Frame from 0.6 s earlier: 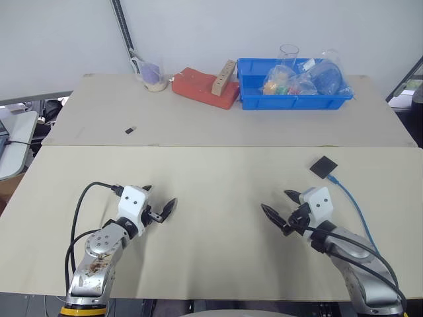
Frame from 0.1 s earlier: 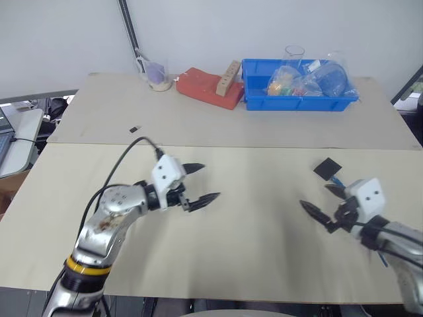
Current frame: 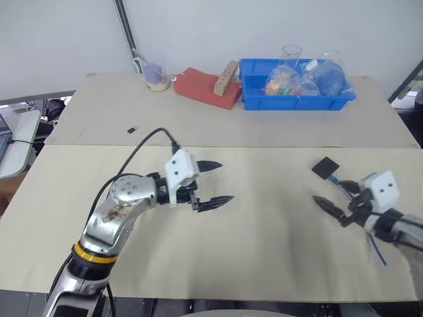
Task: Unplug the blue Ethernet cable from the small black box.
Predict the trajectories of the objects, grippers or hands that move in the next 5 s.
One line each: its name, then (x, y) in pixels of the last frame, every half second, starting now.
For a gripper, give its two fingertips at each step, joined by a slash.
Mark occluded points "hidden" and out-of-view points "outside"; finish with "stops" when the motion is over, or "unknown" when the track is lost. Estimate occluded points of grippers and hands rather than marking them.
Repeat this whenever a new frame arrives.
small black box: (327, 168) (327, 168) (327, 168) (288, 154) (236, 137) (218, 137) (219, 144) (222, 150) (226, 154) stops
blue Ethernet cable: (362, 217) (362, 217) (362, 217) (331, 187) (289, 150) (274, 144) (270, 151) (270, 158) (273, 163) (274, 164) (276, 170)
left gripper: (223, 164)/(234, 197) (230, 162)/(240, 196) (237, 160)/(245, 195) (227, 150)/(236, 176) (213, 138)/(225, 154) (217, 134)/(225, 144) (220, 141)/(223, 148) (222, 146)/(225, 155) (225, 149)/(229, 159) stops
right gripper: (336, 182)/(313, 195) (336, 182)/(323, 191) (336, 182)/(333, 186) (301, 164)/(299, 163) (256, 142)/(255, 137) (238, 140)/(237, 134) (241, 141)/(241, 160) (242, 144)/(242, 174) (241, 150)/(239, 168) (242, 153)/(241, 170) (242, 159)/(240, 168)

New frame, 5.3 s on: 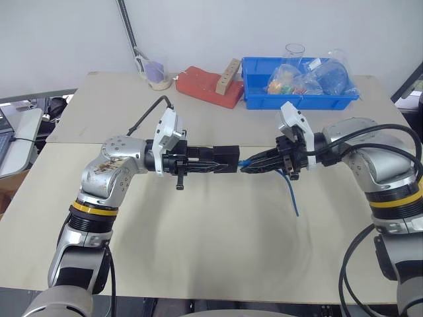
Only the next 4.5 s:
small black box: (226, 159) (227, 163) (227, 163) (227, 163) (229, 166) (204, 178) (192, 177) (175, 171) (158, 165) (151, 162)
blue Ethernet cable: (279, 176) (276, 177) (277, 178) (279, 178) (283, 180) (297, 209) (290, 209) stops
left gripper: (225, 155)/(228, 165) (225, 158)/(228, 169) (225, 158)/(228, 169) (225, 158)/(229, 168) (227, 161)/(231, 172) (205, 176)/(207, 184) (192, 174)/(196, 183) (172, 169)/(183, 178) (151, 164)/(169, 172) (139, 170)/(161, 178)
right gripper: (243, 163)/(240, 170) (240, 159)/(239, 172) (241, 162)/(240, 172) (241, 164)/(240, 171) (246, 169)/(246, 174) (249, 195)/(250, 199) (248, 188)/(247, 208) (244, 171)/(237, 195) (240, 155)/(228, 182) (241, 149)/(228, 178)

